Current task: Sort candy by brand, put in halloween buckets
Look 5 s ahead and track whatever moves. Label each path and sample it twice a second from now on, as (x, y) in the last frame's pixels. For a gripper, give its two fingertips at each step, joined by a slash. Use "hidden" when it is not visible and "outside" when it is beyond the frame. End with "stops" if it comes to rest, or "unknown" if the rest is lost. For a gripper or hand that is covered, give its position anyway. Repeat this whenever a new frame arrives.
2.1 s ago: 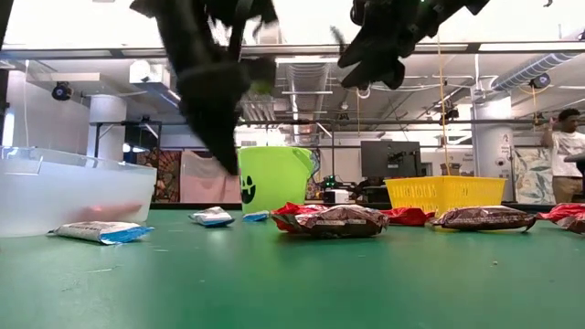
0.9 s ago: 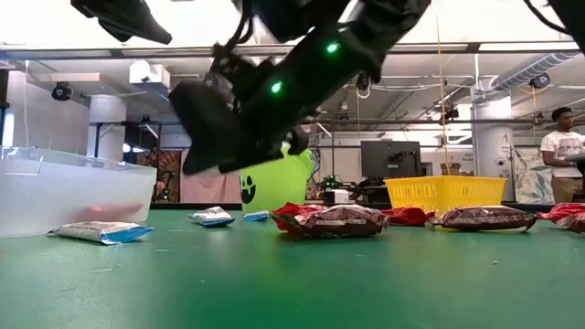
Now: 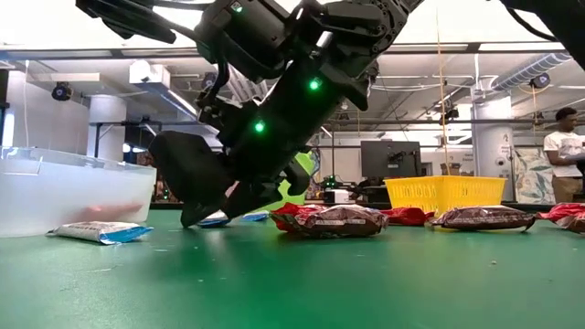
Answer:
blue and white snack packet: (212, 217) (208, 213) (295, 165) (421, 110) (424, 154) hidden hidden hidden hidden hidden hidden
red snack packet: (567, 214) (567, 214) (567, 214) (567, 214) (567, 214) (567, 214) (567, 214) (567, 214) (566, 212) (564, 205) (522, 176)
robot's left gripper: (174, 39)/(174, 39) (177, 43)/(177, 43) (177, 42)/(177, 42) (179, 39)/(179, 39) (185, 38)/(185, 38) (196, 42)/(196, 42) (197, 48)/(197, 48) (223, 32)/(223, 31) (225, 34)/(224, 25) stops
robot's right gripper: (190, 229)/(221, 225) (203, 223)/(205, 223) (277, 134)/(278, 134) (418, 111)/(419, 111) (424, 162)/(425, 162) (431, 156)/(440, 158) (504, 99)/(509, 118) outside outside outside (554, 150)/(555, 153)

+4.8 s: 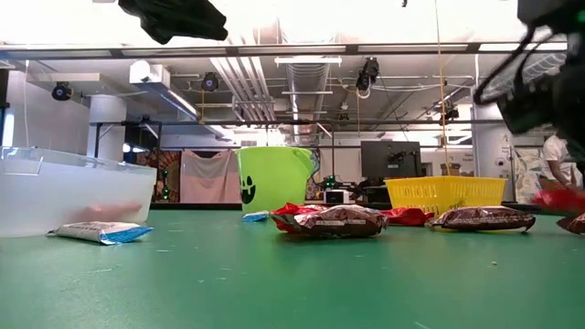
red snack packet: (563, 201) (462, 138) (360, 76) (278, 26) (274, 28) (233, 38) (76, 101) hidden hidden hidden hidden
robot's left gripper: (226, 34)/(224, 24) outside outside outside outside (219, 7)/(219, 7) (84, 80)/(84, 80) (79, 124)/(73, 124) (138, 75)/(125, 67) (167, 58)/(153, 45) (189, 19)/(178, 7)
robot's right gripper: outside (418, 71)/(417, 75) (306, 43)/(305, 47) (278, 36)/(278, 41) (278, 37)/(278, 45) (273, 12)/(271, 49) (270, 21)/(268, 57) (269, 34)/(269, 67) (319, 104)/(325, 131) (493, 167)/(481, 176) (503, 229)/(489, 226)

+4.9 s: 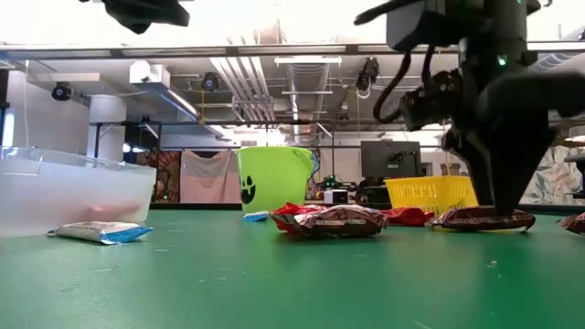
brown snack packet: (484, 218) (482, 218) (396, 166) (311, 115) (279, 113) hidden hidden hidden hidden hidden hidden
robot's left gripper: (188, 19)/(176, 6) (193, 23)/(184, 13) (187, 26)/(181, 18) (186, 19)/(183, 14) (184, 22)/(182, 17) (176, 39)/(172, 39) (168, 44)/(164, 46) (163, 52)/(159, 52) (158, 58)/(154, 59) stops
robot's right gripper: (504, 220)/(490, 218) (496, 234)/(490, 232) (376, 126)/(374, 130) (270, 74)/(273, 77) (267, 124)/(274, 127) (267, 103)/(278, 113) (270, 124)/(286, 137) (257, 176)/(276, 180) (243, 197)/(263, 198) (245, 203)/(265, 203) (247, 217)/(273, 216)

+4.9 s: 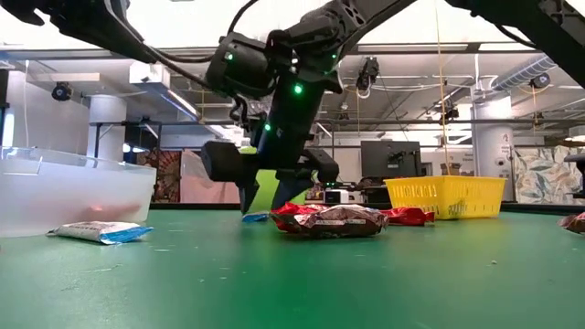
blue and white snack packet: (257, 217) (256, 216) (260, 215) (265, 213) (268, 214) (268, 218) (268, 218) (268, 218) (268, 218) (268, 218) (283, 217)
robot's left gripper: (157, 59)/(153, 59) (158, 59)/(154, 59) (157, 59)/(153, 59) (157, 60)/(153, 60) (157, 59)/(153, 59) (139, 58)/(125, 51) (204, 96)/(203, 96) (247, 145)/(247, 145) (256, 154)/(256, 154) (261, 192)/(261, 192) (260, 200)/(260, 200)
robot's right gripper: (245, 213)/(272, 211) (256, 232)/(269, 229) (264, 216)/(272, 214) (269, 212)/(270, 212) (265, 187)/(265, 187) (272, 187)/(272, 187) (293, 174)/(294, 174) (266, 204)/(266, 204) (314, 198)/(314, 198) (267, 195)/(267, 195) (301, 211)/(301, 211)

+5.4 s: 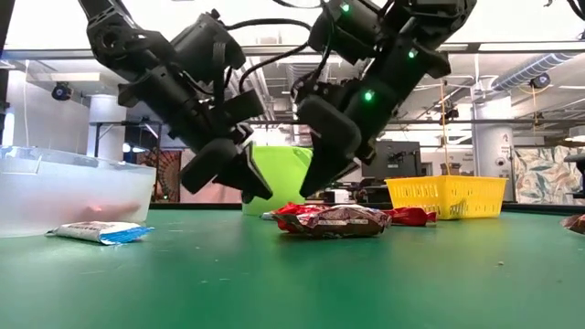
blue and white snack packet: (284, 217) (286, 217) (289, 217) (291, 217) (290, 206) (289, 196) (356, 183) (423, 170) (460, 209) stops
robot's left gripper: (269, 194)/(269, 194) (268, 195)/(268, 195) (267, 214)/(267, 214) (264, 226)/(264, 226) (263, 215)/(263, 215) (264, 194)/(264, 194) (257, 143)/(257, 143) (240, 86)/(240, 86) (209, 86)/(209, 86) (101, 70)/(101, 70) (79, 38)/(79, 38)
robot's right gripper: (303, 196)/(303, 196) (295, 198)/(305, 198) (290, 222)/(306, 218) (294, 235)/(303, 231) (299, 230)/(299, 230) (294, 198)/(295, 198) (366, 153)/(366, 153) (444, 154)/(445, 154) (435, 152)/(447, 152) (392, 86)/(396, 102) (328, 187)/(330, 184)

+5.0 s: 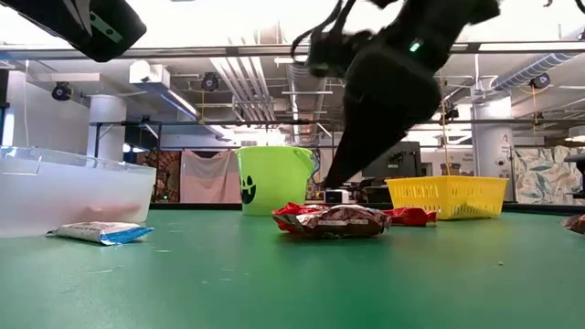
red snack packet: (315, 218) (324, 213) (328, 208) (267, 123) (217, 52) (211, 46) (101, 84) (49, 139) (36, 191) (27, 222) (27, 222)
robot's left gripper: (79, 38)/(79, 38) (102, 46)/(102, 46) (112, 48)/(112, 48) (162, 59)/(150, 50) (192, 36)/(180, 19) (190, 31)/(189, 30) (95, 60)/(95, 60) (37, 116)/(27, 116) (94, 77)/(76, 73) (122, 34)/(107, 26) (122, 44)/(107, 39)
robot's right gripper: (328, 187)/(330, 184) (329, 213)/(328, 212) (331, 219)/(331, 219) (237, 97)/(238, 98) (215, 53)/(215, 54) (211, 48)/(215, 52) (218, 24)/(230, 44) (230, 44)/(243, 64) (318, 129)/(313, 141) (348, 204)/(338, 197) (349, 225)/(345, 220)

